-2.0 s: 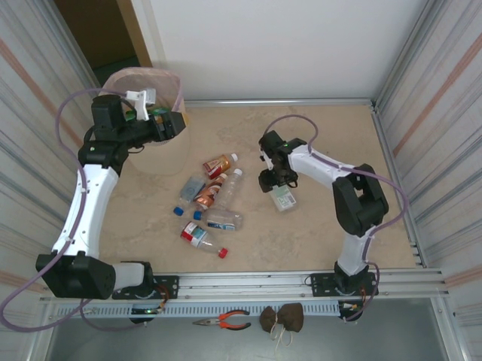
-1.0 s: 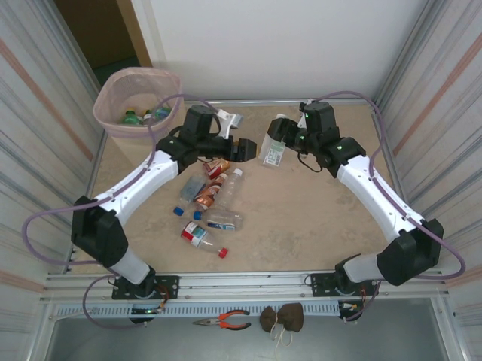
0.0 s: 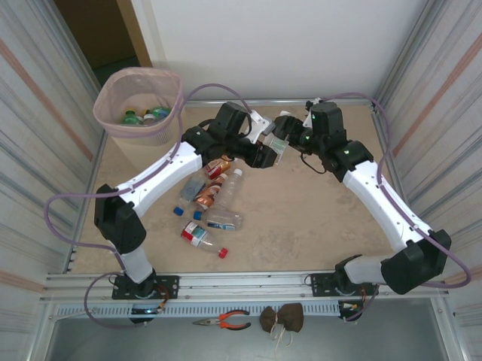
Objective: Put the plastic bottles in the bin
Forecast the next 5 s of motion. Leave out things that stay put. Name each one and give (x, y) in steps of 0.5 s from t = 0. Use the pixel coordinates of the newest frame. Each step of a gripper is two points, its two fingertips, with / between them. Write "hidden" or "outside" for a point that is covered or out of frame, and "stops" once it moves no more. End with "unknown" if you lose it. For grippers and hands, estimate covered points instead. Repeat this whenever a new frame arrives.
clear bottle with green-white label: (276, 139) (270, 133) (222, 99) (160, 73) hidden hidden hidden (130, 111) (130, 111) hidden (130, 111)
robot's left gripper: (269, 155)/(277, 160) (266, 150)/(273, 155) (221, 117)/(229, 120) (153, 93)/(164, 94) (123, 101)/(135, 105) (115, 104)/(127, 110) (117, 108)/(136, 118) (125, 97)/(144, 104) (142, 106)/(159, 109) (166, 147)/(182, 146) (173, 201)/(190, 191)
robot's right gripper: (275, 125)/(288, 133) (276, 123)/(292, 132) (282, 120)/(300, 129) (283, 120)/(301, 129) (282, 121)/(299, 130) (283, 124)/(301, 133) (285, 129)/(304, 138) (285, 129)/(304, 138) (283, 131)/(301, 139) (281, 134)/(299, 142) (279, 142)/(296, 149)

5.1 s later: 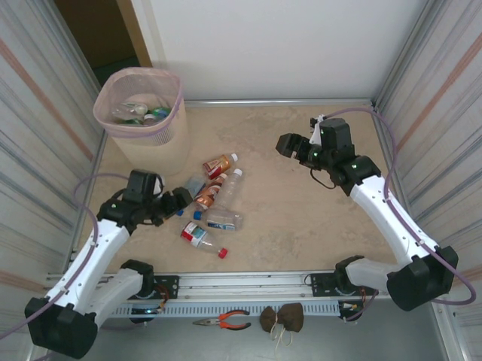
red-capped water bottle: (203, 239) (202, 241) (203, 241) (203, 234) (205, 219) (200, 159) (161, 95) (134, 80) (142, 106) (144, 109) (145, 112)
robot's left gripper: (174, 212)/(191, 200) (180, 242)/(195, 225) (190, 242)/(201, 227) (193, 238)/(201, 226) (194, 212)/(204, 204) (191, 147)/(203, 147) (150, 84)/(166, 87) (123, 69)/(139, 72) (135, 100)/(149, 103) (144, 113)/(161, 116) (140, 104)/(162, 107)
robot's right gripper: (279, 143)/(296, 151) (275, 149)/(293, 156) (273, 151)/(290, 158) (273, 151)/(290, 158) (275, 150)/(293, 157) (277, 149)/(295, 156) (281, 148)/(299, 156) (283, 147)/(301, 155) (283, 147)/(302, 155) (286, 148)/(305, 155) (287, 147)/(306, 155)

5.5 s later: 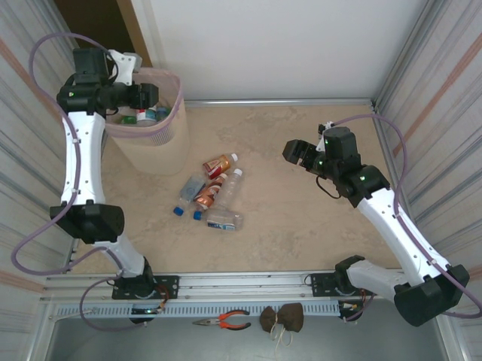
blue-capped bottle with pale blue label: (190, 193) (190, 193) (190, 193) (190, 193) (190, 193) (189, 193) (190, 194) (190, 194) (190, 194) (185, 182) (178, 154)
clear unlabelled bottle with white cap: (228, 190) (228, 190) (228, 190) (228, 190) (228, 190) (228, 190) (228, 190) (234, 192) (247, 197) (243, 195) (239, 193)
robot's left gripper: (140, 91)/(157, 93) (180, 119)/(194, 125) (197, 168)/(210, 175) (195, 180)/(209, 187) (194, 174)/(209, 181) (192, 175)/(208, 182) (192, 177)/(208, 183) (193, 178)/(209, 184) (194, 178)/(207, 183) (189, 166)/(201, 172) (184, 130)/(197, 135)

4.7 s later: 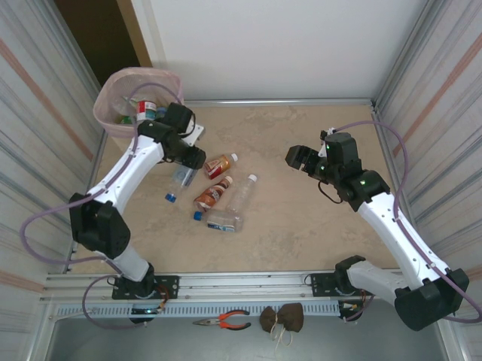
blue-capped bottle with pale blue label: (183, 178) (175, 138) (149, 99) (149, 91) (158, 106) (160, 110) (163, 112) stops
robot's left gripper: (187, 157)/(200, 162) (174, 112)/(188, 116) (131, 70)/(147, 72) (139, 69)/(153, 69) (150, 94)/(162, 92) (162, 102)/(174, 101) (155, 97)/(173, 97) (154, 88)/(172, 89) (191, 109)/(208, 116) (221, 141)/(233, 154) (221, 157)/(233, 171)

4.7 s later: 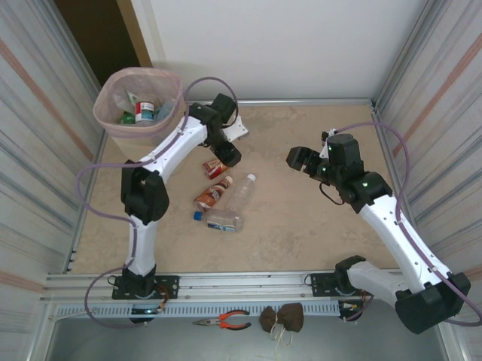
bottle with red and gold label: (219, 165) (220, 165) (220, 165) (221, 164) (221, 146) (207, 107) (153, 88) (117, 90) (124, 106) (127, 110) (130, 111)
robot's left gripper: (221, 148)/(233, 162) (220, 155)/(231, 169) (218, 159)/(228, 170) (219, 160)/(227, 169) (220, 141)/(229, 151) (207, 100)/(219, 110) (146, 79)/(162, 86) (107, 86)/(123, 88) (119, 105)/(132, 107) (121, 110)/(138, 114) (121, 98)/(141, 103)

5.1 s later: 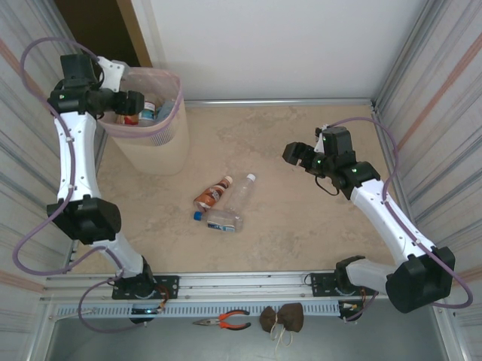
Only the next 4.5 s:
brown coffee bottle: (212, 195) (212, 195) (212, 195) (212, 195) (212, 195) (212, 195) (212, 195) (212, 195) (211, 194) (210, 174)
robot's left gripper: (121, 96)/(141, 100) (130, 99)/(140, 101) (130, 105)/(139, 107) (130, 99)/(141, 100) (181, 118)/(191, 123) (209, 160)/(221, 169) (205, 185)/(221, 197) (206, 193)/(221, 204) (206, 194)/(217, 202) (205, 186)/(216, 193)

